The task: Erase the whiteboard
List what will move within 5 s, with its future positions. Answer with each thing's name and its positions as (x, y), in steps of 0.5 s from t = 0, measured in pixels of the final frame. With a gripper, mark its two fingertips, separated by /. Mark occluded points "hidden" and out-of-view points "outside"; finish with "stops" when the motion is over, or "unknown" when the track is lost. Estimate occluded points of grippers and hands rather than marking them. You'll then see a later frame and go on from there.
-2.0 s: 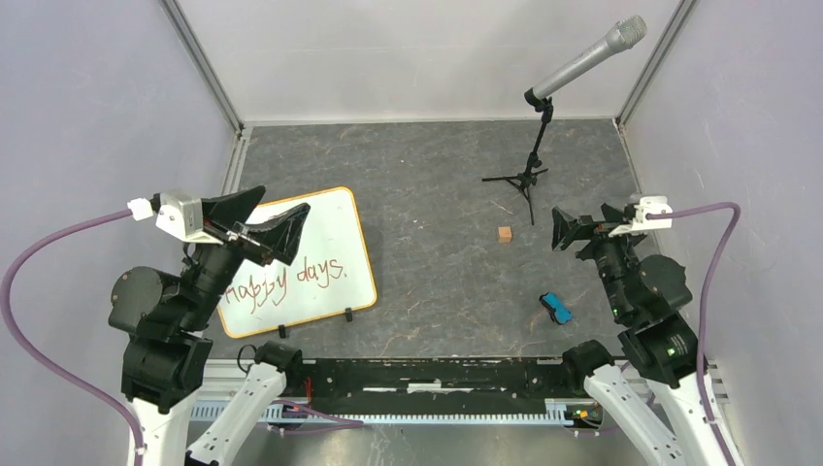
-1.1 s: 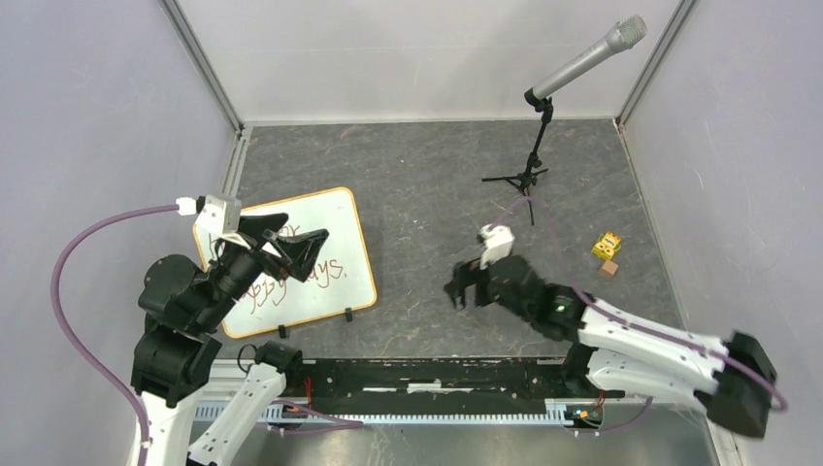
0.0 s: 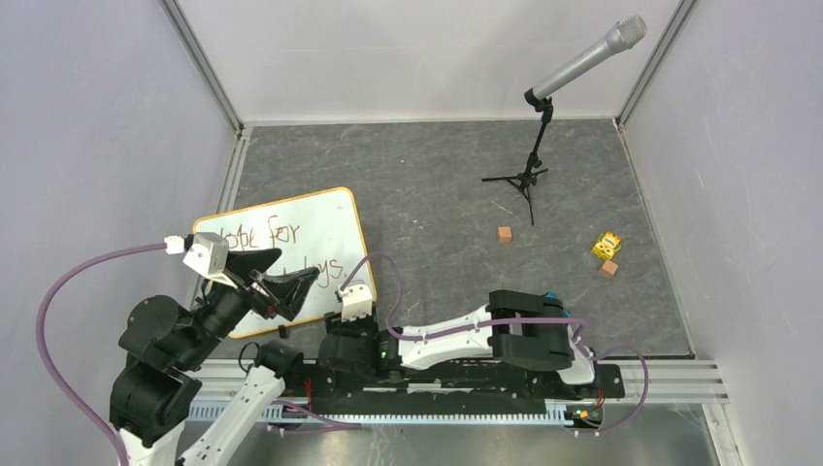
whiteboard with orange frame: (288, 263) (288, 263) (287, 261) (307, 263) (360, 248) (373, 245) (373, 245) (373, 245) (373, 245) (367, 246) (364, 266)
robot's left gripper: (282, 248)/(316, 266) (278, 250)/(313, 267) (275, 249)/(311, 264) (291, 245)/(326, 256) (324, 221)/(358, 225) (322, 220)/(356, 227) (306, 232)/(341, 245) (302, 241)/(335, 257) (301, 242)/(335, 258) (306, 236)/(340, 248) (314, 216)/(350, 225)
robot's right gripper: (333, 327)/(356, 321) (339, 319)/(357, 314) (349, 307)/(355, 306) (384, 296)/(384, 296) (435, 274)/(435, 274) (430, 293)/(454, 273) (380, 329)/(402, 305) (382, 320)/(397, 307) (387, 310)/(393, 305) (387, 305)/(387, 305) (399, 319)/(399, 319)

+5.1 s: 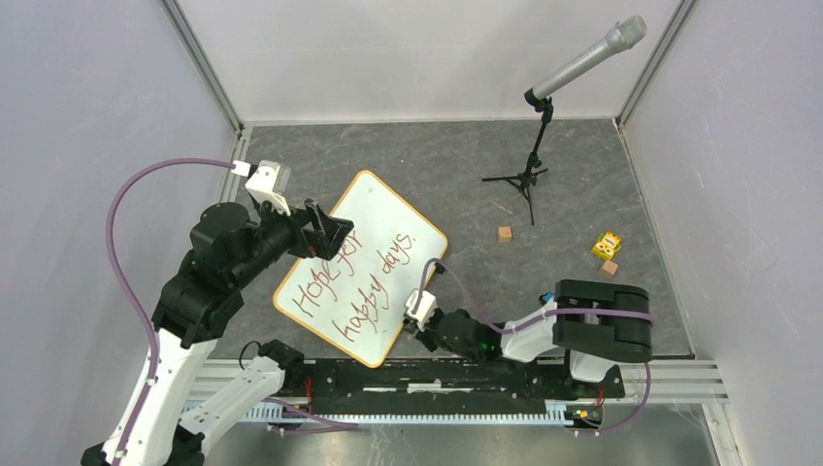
whiteboard with orange frame: (364, 269) (387, 268) (390, 265) (380, 255) (372, 248) stops
blue eraser: (554, 308) (554, 308) (554, 308) (554, 308) (554, 308) (554, 308) hidden (550, 307) (529, 307) (519, 313) hidden
robot's left gripper: (315, 213)/(351, 221) (317, 216)/(352, 225) (327, 220)/(360, 228) (325, 217)/(360, 219) (324, 218)/(358, 222) (335, 215)/(367, 220) (343, 224)/(372, 233) (344, 230)/(372, 241) (346, 233)/(373, 243) (348, 232)/(376, 240) (343, 227)/(372, 234)
robot's right gripper: (406, 321)/(406, 321) (433, 325)/(439, 317) (440, 316)/(450, 308) (432, 301)/(441, 295) (419, 303)/(439, 290) (466, 299)/(496, 288) (529, 270)/(564, 279) (528, 292)/(560, 303) (498, 299)/(528, 302) (499, 313)/(533, 311) (493, 323)/(522, 318)

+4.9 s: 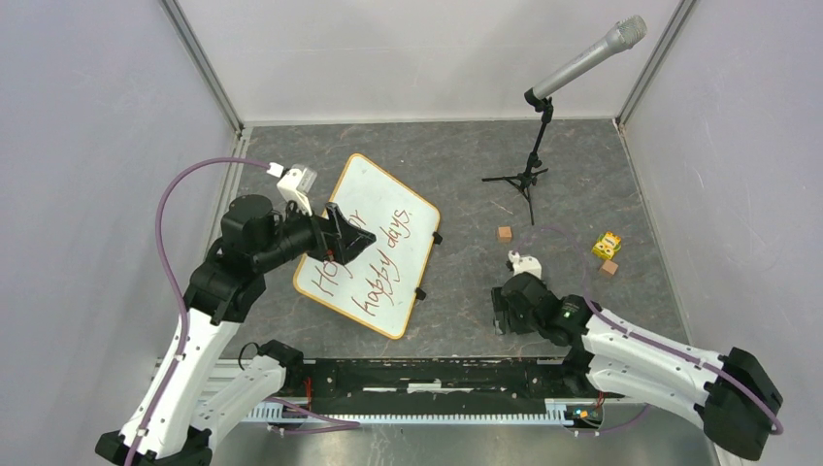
whiteboard with orange frame: (372, 247) (372, 247) (372, 247) (372, 247) (373, 250) (393, 264) (399, 268) stops
robot's left gripper: (344, 227)/(373, 235) (334, 217)/(365, 224) (347, 219)/(374, 226) (353, 218)/(379, 223) (350, 205)/(378, 210) (334, 215)/(361, 209) (342, 216)/(365, 211) (346, 223)/(366, 220) stops
robot's right gripper: (495, 322)/(523, 318) (463, 311)/(492, 289) (423, 320)/(436, 293) (414, 309)/(422, 291) (421, 302)/(421, 302) (446, 317)/(447, 315) (448, 314)/(470, 296) (495, 304)/(522, 299) (509, 312)/(533, 308) (507, 309)/(522, 307) (509, 307)/(516, 305)

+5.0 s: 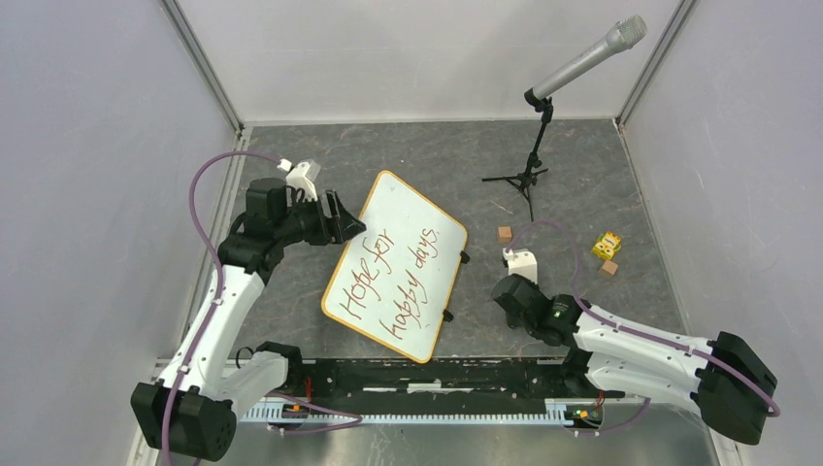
blue eraser: hidden (474, 281) (405, 223) (390, 221) (379, 244) (358, 271) (387, 231) (371, 238) (379, 236) (386, 235) (399, 244)
robot's left gripper: (341, 226)/(364, 225) (346, 234)/(362, 234) (355, 218)/(364, 218) (363, 217)/(366, 217) stops
robot's right gripper: (509, 307)/(516, 305) (466, 272)/(471, 269) (402, 220)/(407, 216) (388, 221)/(393, 217) (377, 244)/(381, 239) (357, 270)/(361, 264) (389, 225)/(394, 221) (362, 245)/(366, 240) (377, 236)/(381, 232) (383, 236)/(387, 232) (391, 251)/(395, 246)

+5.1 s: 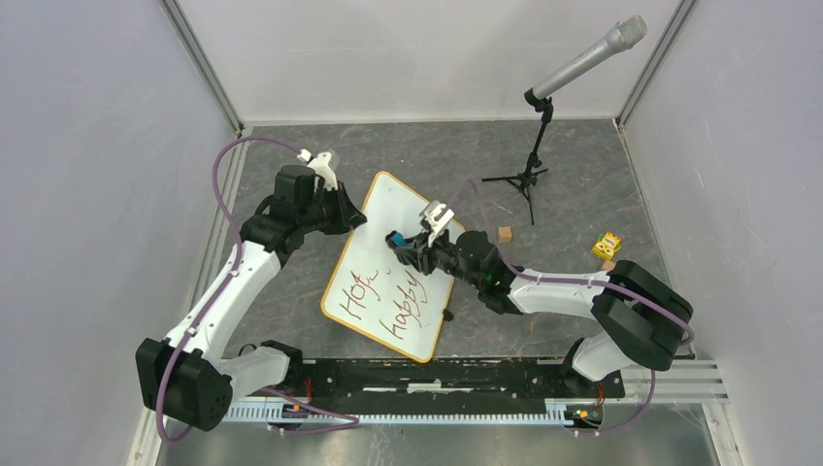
blue eraser: (401, 246) (381, 271) (393, 267) (375, 267) (378, 273) (375, 275) (366, 277) (390, 277) (390, 279) (352, 288) (372, 286)
robot's left gripper: (362, 218)/(364, 218) (361, 219)/(363, 219) (362, 218)/(364, 218) (362, 219)/(364, 218) (362, 218)/(364, 218) (360, 218)/(362, 218) (362, 219)/(365, 218) (348, 231)/(374, 225) (336, 261)/(358, 255) (350, 261)/(355, 261) (351, 261)/(356, 261)
robot's right gripper: (398, 246)/(402, 242) (380, 270)/(384, 265) (402, 262)/(406, 258) (361, 273)/(365, 268) (387, 273)/(391, 268) (366, 273)/(369, 268) (369, 282)/(373, 277) (392, 277)/(396, 273) (392, 280)/(395, 276) (349, 290)/(353, 285) (367, 287)/(370, 282)

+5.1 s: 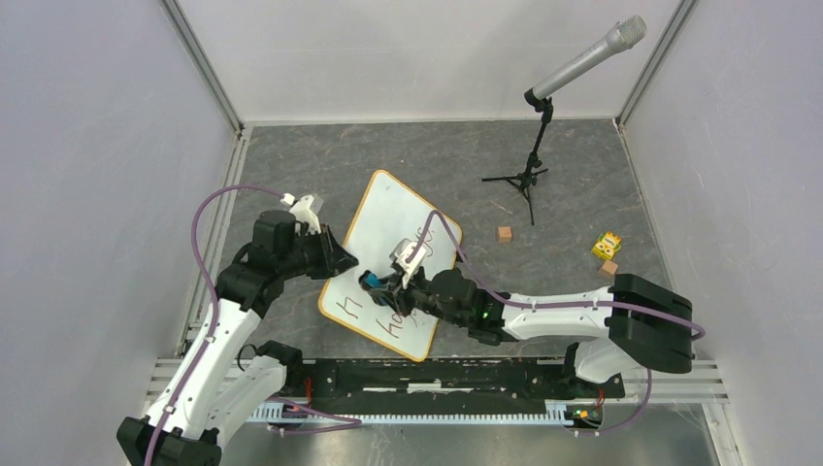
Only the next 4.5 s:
blue eraser: (374, 286) (362, 292) (355, 302) (364, 312) (333, 309) (349, 312) (364, 316) (375, 316) (358, 302) (400, 299)
robot's right gripper: (374, 285)/(377, 281) (347, 293)/(350, 288) (362, 311)/(365, 306) (361, 315)/(364, 310) (337, 307)/(340, 302) (370, 315)/(374, 310) (341, 306)/(344, 301) (383, 319)/(386, 315) (356, 299)/(359, 294) (404, 297)/(407, 294)

